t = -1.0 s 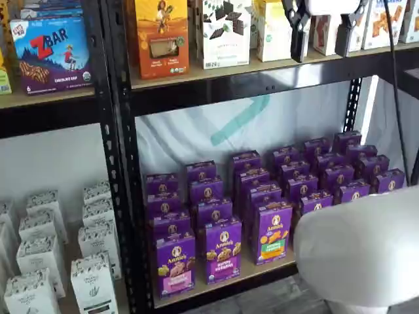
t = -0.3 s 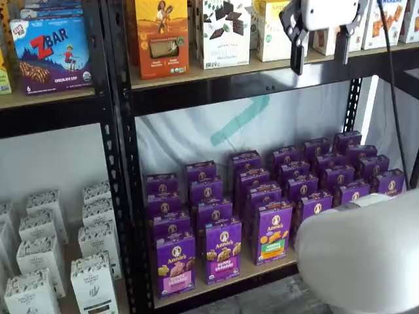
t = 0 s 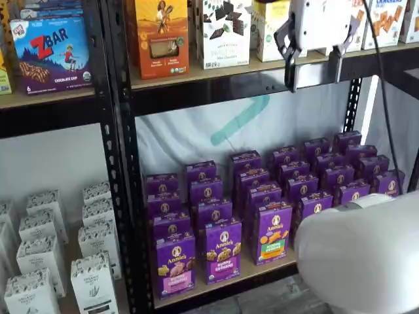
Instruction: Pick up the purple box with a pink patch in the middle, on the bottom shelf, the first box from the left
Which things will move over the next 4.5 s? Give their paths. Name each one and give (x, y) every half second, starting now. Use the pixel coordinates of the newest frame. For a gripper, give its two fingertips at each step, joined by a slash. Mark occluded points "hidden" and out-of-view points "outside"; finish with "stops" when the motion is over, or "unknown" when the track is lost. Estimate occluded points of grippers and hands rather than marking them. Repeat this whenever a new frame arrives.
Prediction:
white gripper with black fingers: (291, 92)/(335, 83) (279, 131)/(319, 123) (265, 169)/(303, 162) (258, 191)/(294, 184) (250, 208)/(286, 200) (241, 227)/(276, 219) (233, 248)/(267, 239) (224, 258)/(258, 249) (215, 260)/(248, 252) (206, 262)/(238, 254)

